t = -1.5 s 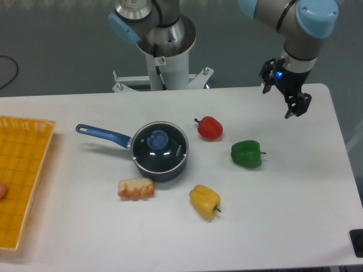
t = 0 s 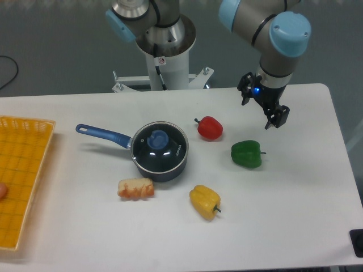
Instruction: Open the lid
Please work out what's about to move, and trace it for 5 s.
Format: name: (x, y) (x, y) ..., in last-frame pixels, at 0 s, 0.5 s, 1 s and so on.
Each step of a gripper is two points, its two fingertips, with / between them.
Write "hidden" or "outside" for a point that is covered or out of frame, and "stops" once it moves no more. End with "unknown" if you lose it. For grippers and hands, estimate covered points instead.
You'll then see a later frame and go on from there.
gripper: (267, 127)/(246, 105) (259, 125)/(236, 104) (231, 121)/(206, 103) (188, 128)/(158, 116) (168, 146)/(143, 130) (166, 149)/(143, 130) (167, 142)/(145, 125) (168, 143)/(146, 125) (169, 146)/(148, 129) stops

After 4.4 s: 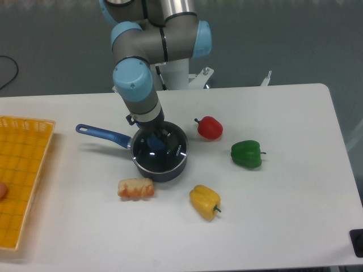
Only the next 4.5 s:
glass lid with blue knob: (159, 147) (159, 147) (159, 147) (159, 147) (158, 147) (158, 147) (160, 147) (166, 148) (184, 150) (200, 151)
gripper: (170, 146)/(148, 129) (170, 147)/(148, 131) (168, 148)/(147, 132) (166, 148)/(148, 134) (166, 148)/(150, 136) (164, 147)/(152, 138) (166, 147)/(154, 138) (173, 146)/(160, 138) (192, 149)/(179, 139) (212, 149)/(198, 139)

